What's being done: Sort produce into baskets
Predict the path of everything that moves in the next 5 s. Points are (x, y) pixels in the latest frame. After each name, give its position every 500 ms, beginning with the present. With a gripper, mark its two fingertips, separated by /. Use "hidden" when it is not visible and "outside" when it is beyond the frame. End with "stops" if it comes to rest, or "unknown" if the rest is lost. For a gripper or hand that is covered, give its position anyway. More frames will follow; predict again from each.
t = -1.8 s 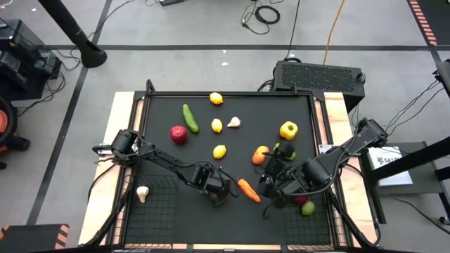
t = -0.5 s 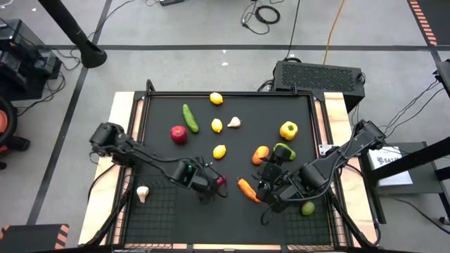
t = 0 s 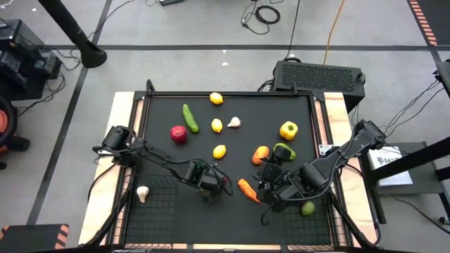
long magenta radish: (214, 186) hidden hidden hidden hidden (164, 189) (162, 193) (160, 197) (164, 200) (167, 203) (169, 205)
left gripper: (210, 178)/(218, 195) (210, 180)/(217, 194) (210, 181)/(216, 192) (210, 181)/(216, 192) (197, 176)/(202, 187) (167, 181)/(174, 191) (159, 186)/(167, 196) (159, 186)/(167, 196) (168, 174)/(175, 185) (177, 161)/(183, 173) (182, 149)/(188, 161)
right gripper: (259, 159)/(252, 176) (259, 159)/(252, 176) (259, 159)/(252, 176) (259, 159)/(252, 176) (259, 159)/(252, 176) (259, 159)/(252, 176) (259, 158)/(251, 175) (259, 156)/(251, 173) (258, 150)/(253, 169) (257, 145)/(254, 164) (256, 142)/(256, 161)

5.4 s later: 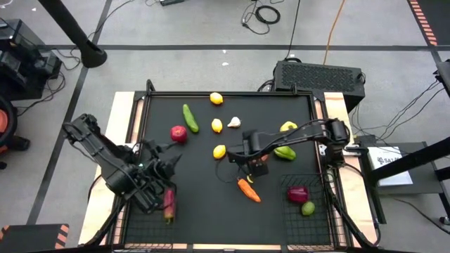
orange sweet potato: (261, 155) (262, 155) (265, 155) (256, 159) (226, 167) (189, 177) (172, 178) (167, 186) (153, 195) stops
left gripper: (176, 143)/(183, 155) (176, 143)/(183, 155) (177, 144)/(184, 156) (177, 145)/(183, 157) (172, 141)/(178, 154) (164, 135)/(171, 147) (161, 131)/(169, 143) (161, 131)/(169, 144) (162, 136)/(169, 148) (162, 136)/(169, 149) (168, 122)/(177, 136)
right gripper: (255, 145)/(259, 164) (258, 147)/(265, 163) (263, 148)/(267, 162) (253, 152)/(257, 166) (224, 160)/(228, 175) (187, 168)/(190, 186) (170, 169)/(173, 187) (169, 170)/(171, 190) (172, 171)/(173, 192) (212, 173)/(214, 194) (229, 172)/(230, 193)

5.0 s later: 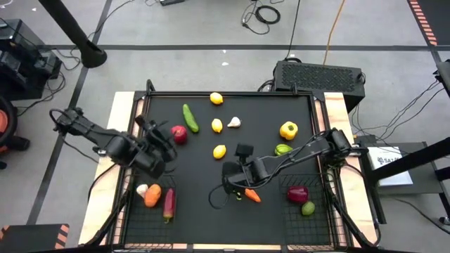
left gripper: (168, 122)/(177, 136) (183, 126)/(193, 145) (182, 125)/(186, 144) (181, 126)/(183, 145) (181, 127)/(182, 145) (181, 128)/(182, 144) (180, 128)/(181, 144) (179, 128)/(180, 143) (178, 127)/(179, 143) (178, 127)/(179, 143) (182, 130)/(180, 147)
right gripper: (229, 172)/(230, 193) (231, 174)/(232, 194) (234, 177)/(236, 198) (235, 178)/(236, 198) (235, 178)/(236, 198) (235, 178)/(236, 198) (235, 178)/(236, 198) (235, 178)/(236, 198) (235, 178)/(236, 198) (233, 178)/(234, 198) (218, 172)/(218, 192)

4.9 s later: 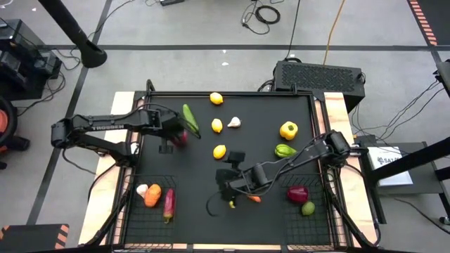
red pomegranate: (179, 138) (183, 141) (184, 145) (182, 149) (181, 154) (181, 157) (181, 160) (181, 160) (182, 161) (190, 166) (222, 179)
left gripper: (181, 129)/(179, 146) (186, 132)/(182, 149) (187, 136)/(182, 154) (186, 140)/(180, 158) (185, 144)/(179, 163) (184, 148)/(178, 166) (184, 150)/(177, 169) (183, 148)/(176, 171) (182, 146)/(175, 172) (176, 147)/(172, 164) (172, 157)/(168, 174)
right gripper: (221, 175)/(222, 195) (207, 163)/(205, 183) (193, 153)/(190, 173) (191, 151)/(188, 172) (185, 148)/(181, 172) (182, 148)/(179, 172) (181, 149)/(179, 172) (181, 149)/(179, 172) (182, 150)/(180, 172) (189, 156)/(189, 176) (221, 168)/(223, 190)

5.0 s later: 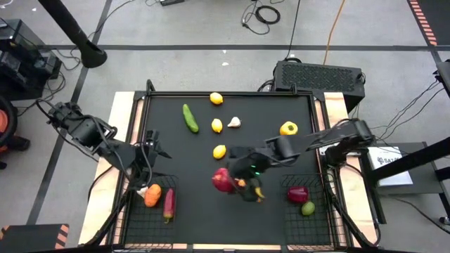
red pomegranate: (224, 180) (279, 184) (296, 201) (303, 211) (305, 215) (303, 215) (302, 213) (301, 211) stops
left gripper: (172, 158)/(167, 175) (176, 167)/(172, 181) (192, 171)/(190, 187) (199, 173)/(197, 189) (202, 173)/(200, 189) (204, 171)/(203, 187) (214, 156)/(214, 174) (223, 141)/(226, 160) (223, 140)/(226, 159) (221, 144)/(224, 161) (220, 147)/(223, 161)
right gripper: (223, 169)/(225, 191) (280, 173)/(278, 195) (299, 190)/(293, 212) (307, 201)/(299, 222) (313, 204)/(302, 227) (316, 200)/(302, 227) (301, 189)/(288, 211) (286, 177)/(275, 195) (276, 169)/(267, 179) (272, 162)/(264, 170) (270, 161)/(261, 169)

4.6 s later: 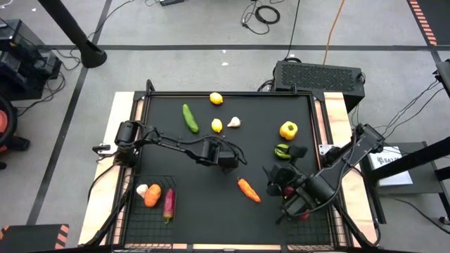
yellow lemon: hidden hidden hidden (236, 161) (254, 178) (271, 188) (288, 196) stops
left gripper: (221, 145)/(224, 161) (220, 147)/(223, 160) (225, 151)/(226, 163) (235, 155)/(232, 166) (255, 171)/(251, 184) (271, 181)/(267, 195) (287, 188)/(284, 203) (287, 183)/(285, 204) (275, 177)/(274, 199) (236, 161)/(240, 183) (215, 155)/(219, 176)
right gripper: (271, 161)/(263, 168) (270, 161)/(261, 169) (270, 163)/(260, 171) (270, 165)/(261, 174) (277, 159)/(266, 184) (295, 149)/(288, 179) (297, 150)/(290, 180) (296, 151)/(290, 181) (292, 156)/(287, 185) (279, 155)/(273, 180) (256, 127)/(251, 152)

